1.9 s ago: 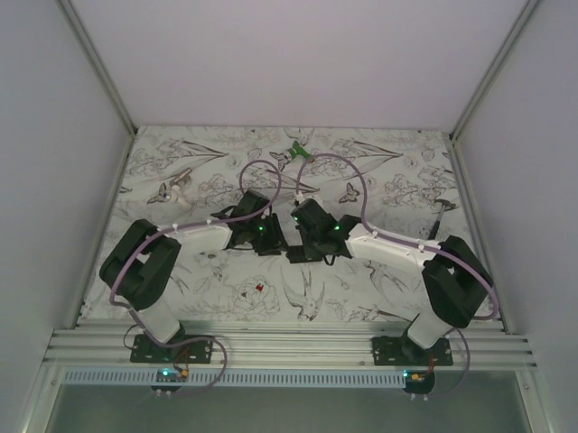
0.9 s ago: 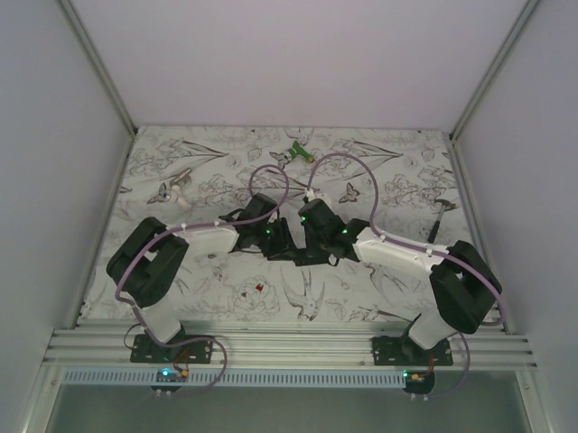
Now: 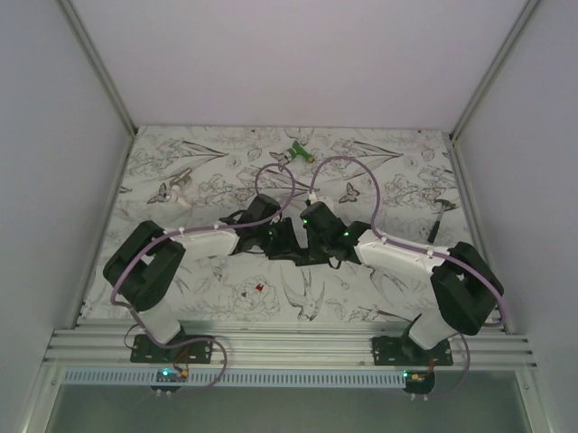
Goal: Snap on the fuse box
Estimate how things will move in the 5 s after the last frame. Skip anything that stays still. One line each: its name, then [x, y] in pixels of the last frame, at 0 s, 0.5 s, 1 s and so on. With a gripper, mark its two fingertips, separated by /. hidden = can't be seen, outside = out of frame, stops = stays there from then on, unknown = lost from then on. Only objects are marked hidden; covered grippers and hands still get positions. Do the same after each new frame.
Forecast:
robot's left gripper: [293, 257]/[303, 254] [297, 258]/[306, 256] [298, 259]/[307, 257] [292, 257]/[302, 254] [292, 257]/[302, 254] [292, 258]/[301, 255] [295, 258]/[303, 255] [295, 258]/[303, 255] [295, 258]/[303, 255] [288, 256]/[297, 253] [280, 258]/[292, 253]

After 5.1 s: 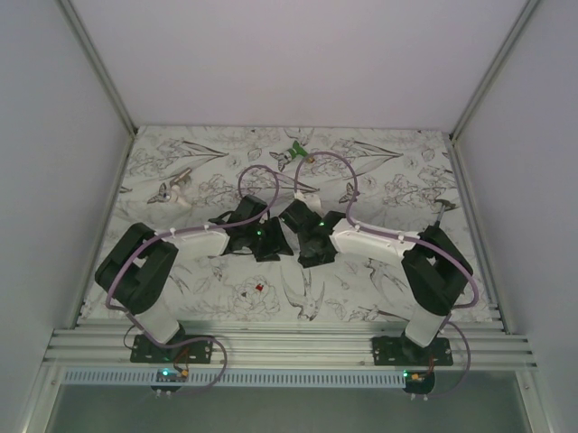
robot's left gripper: [280, 258]/[292, 253] [279, 257]/[292, 252] [279, 256]/[294, 251] [290, 256]/[305, 252] [295, 257]/[306, 254] stops
robot's right gripper: [310, 250]/[314, 249] [314, 251]/[314, 251] [319, 241]/[319, 241] [323, 244]/[323, 244] [319, 248]/[319, 248] [315, 252]/[315, 252] stops

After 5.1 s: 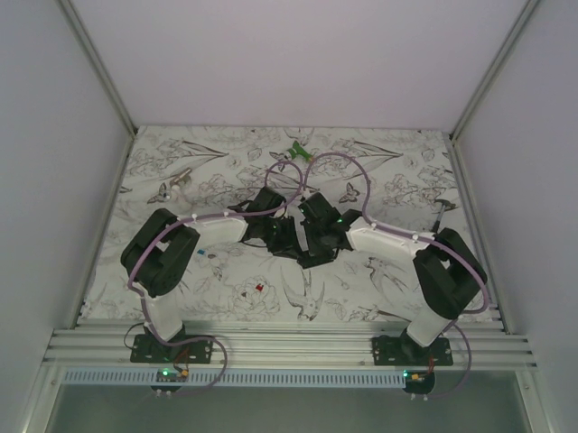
black fuse box: [315, 258] [315, 258] [313, 256] [307, 252] [305, 252] stops
robot's left gripper: [297, 257]/[302, 256] [297, 256]/[301, 255] [296, 255]/[300, 254] [291, 251]/[294, 250] [285, 253]/[290, 251] [276, 253]/[288, 249] [277, 251]/[289, 247] [281, 254]/[289, 251] stops
robot's right gripper: [313, 252]/[313, 252] [314, 252]/[314, 252] [313, 252]/[314, 252] [306, 246]/[306, 246] [300, 247]/[305, 245] [297, 244]/[301, 242] stops

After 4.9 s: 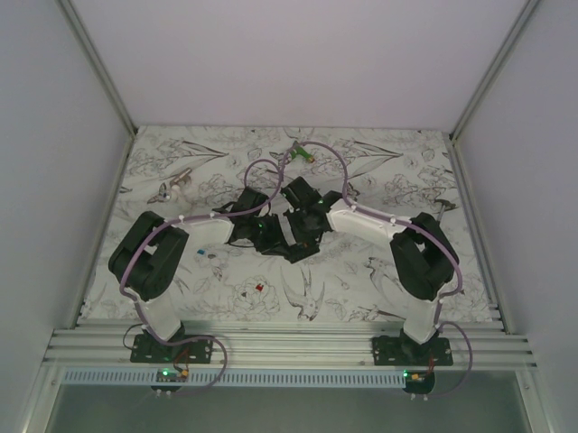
robot's right gripper: [299, 243]/[299, 243] [300, 249]/[300, 249] [302, 246]/[303, 246] [301, 245]/[301, 245] [308, 259]/[308, 259] [302, 243]/[303, 243] [301, 245]/[302, 245] [301, 246]/[301, 246] stops

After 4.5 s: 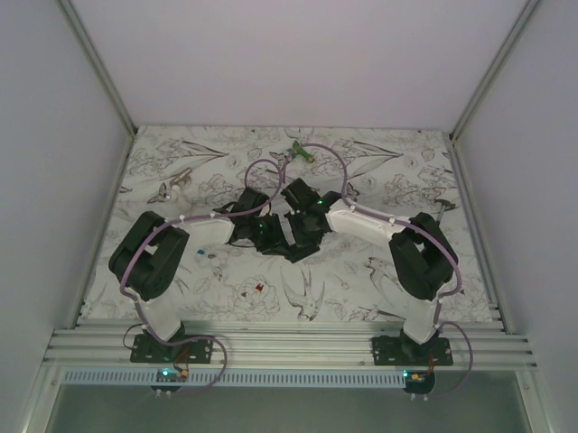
robot's right gripper: [301, 249]/[301, 249] [300, 250]/[300, 250] [298, 255]/[303, 253] [312, 249]/[320, 248] [304, 251]/[324, 253] [302, 250]/[318, 252] [300, 249]/[317, 252] [299, 246]/[315, 248] [298, 247]/[315, 247] [297, 248]/[315, 247] [303, 251]/[326, 251]

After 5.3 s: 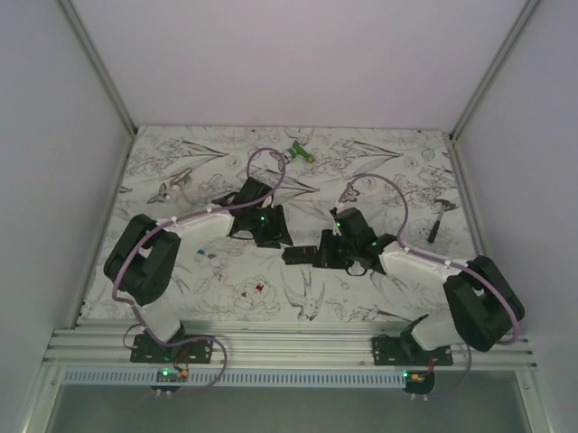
black fuse box: [300, 255] [296, 251] [293, 247] stops
robot's right gripper: [314, 264]/[322, 265] [305, 257]/[310, 257] [301, 247]/[309, 246] [291, 240]/[300, 242] [294, 243]/[298, 244] [295, 245]/[297, 245] [296, 244]/[301, 245] [297, 243]/[303, 245] [296, 242]/[302, 244] stops

